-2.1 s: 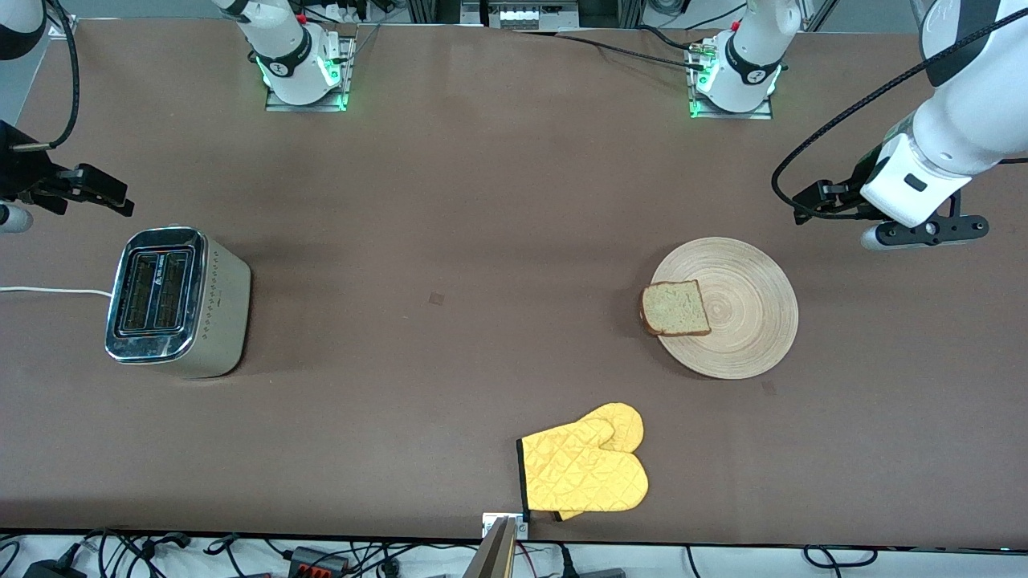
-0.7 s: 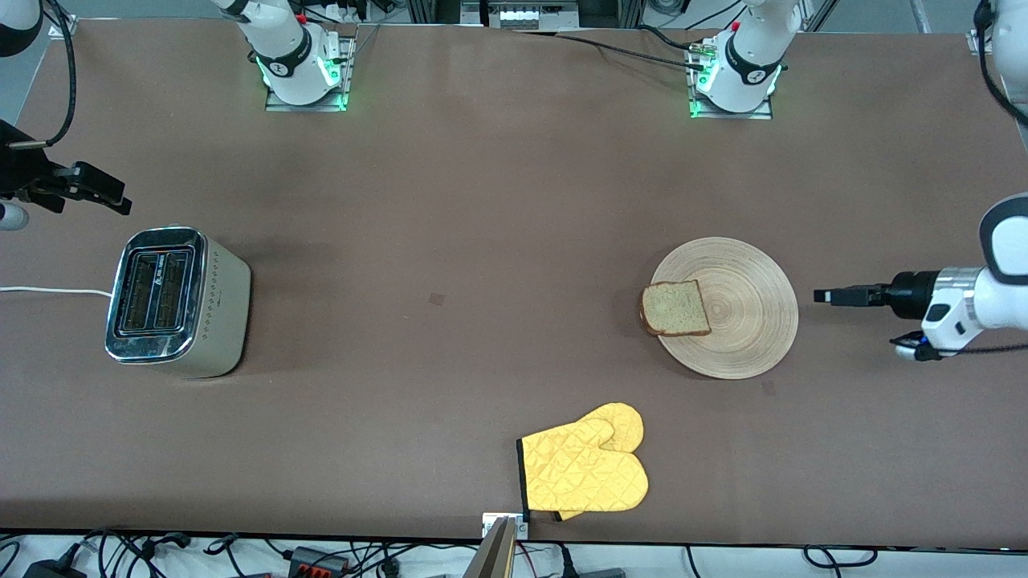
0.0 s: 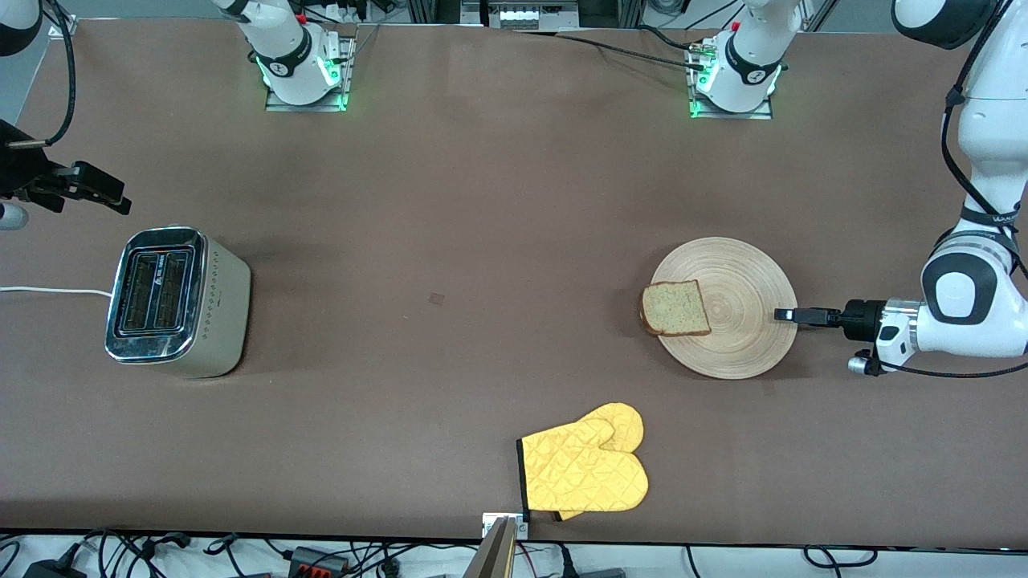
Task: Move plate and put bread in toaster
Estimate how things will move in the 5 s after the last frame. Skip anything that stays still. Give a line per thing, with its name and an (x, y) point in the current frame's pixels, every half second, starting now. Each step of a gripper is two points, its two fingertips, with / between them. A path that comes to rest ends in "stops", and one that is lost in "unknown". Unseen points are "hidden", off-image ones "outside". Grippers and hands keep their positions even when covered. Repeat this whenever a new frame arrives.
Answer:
round wooden plate: (724, 308) (708, 309) (672, 318) (601, 313) (527, 294) (481, 297) stops
slice of bread: (675, 308) (658, 311) (620, 332) (549, 325) (470, 300) (425, 302) stops
robot's left gripper: (774, 314)/(791, 316) (771, 314)/(779, 315) (744, 321)/(745, 322) (676, 319)/(677, 320) (597, 310)/(598, 311) (545, 310)/(547, 311) (538, 305)/(542, 308) (584, 323)/(591, 330) (687, 322)/(694, 330) (800, 303)/(823, 317) (833, 286)/(885, 313)
robot's right gripper: (60, 205)/(122, 208) (60, 205)/(122, 208) (62, 205)/(124, 208) (67, 206)/(128, 208) (79, 213)/(138, 215) (137, 232)/(195, 228) (218, 261)/(268, 253) (282, 281)/(325, 274) (330, 297)/(367, 295) (365, 301)/(395, 300) (377, 301)/(396, 301)

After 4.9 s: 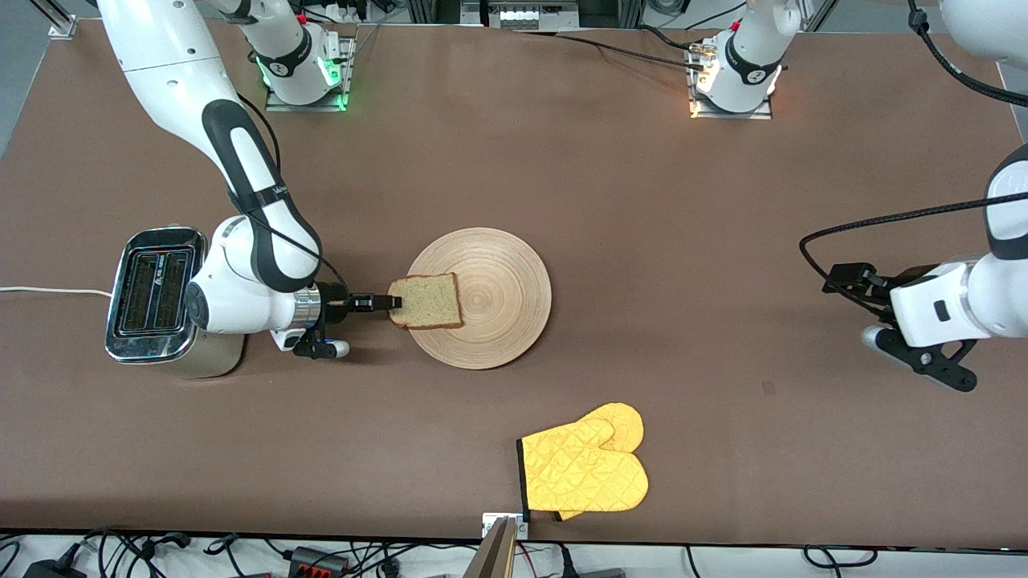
slice of bread: (424, 302) (426, 302) (427, 310) (351, 302) (256, 289) (174, 276) (136, 273) (143, 281) (150, 285) (154, 284) (159, 284)
robot's left gripper: (826, 287)/(878, 314) (852, 279)/(914, 296) (800, 270)/(863, 277) (797, 242)/(859, 246) (825, 250)/(885, 250) (819, 238)/(880, 239) (824, 243)/(887, 244) (825, 243)/(888, 244) (825, 243)/(888, 244) (826, 243)/(889, 244) (843, 246)/(902, 244)
robot's right gripper: (375, 301)/(397, 301) (388, 300)/(396, 300) (394, 305)/(397, 305) (333, 300)/(336, 300) (218, 280)/(222, 280) (128, 258)/(133, 258) (87, 257)/(93, 258) (106, 268)/(111, 269) (110, 278)/(115, 279) (122, 274)/(127, 274) (124, 274)/(146, 277)

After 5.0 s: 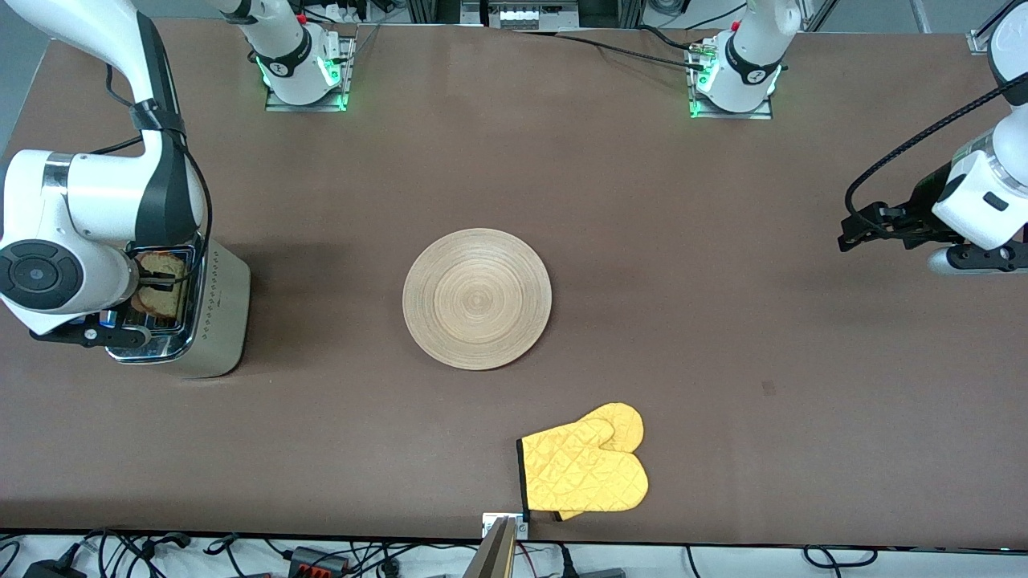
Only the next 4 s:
robot's right gripper: (124, 274)/(143, 277) (102, 279)/(165, 290) (102, 283)/(165, 294) (87, 278)/(148, 288) (41, 270)/(102, 278) (48, 253)/(109, 259) (68, 207)/(128, 211) stops

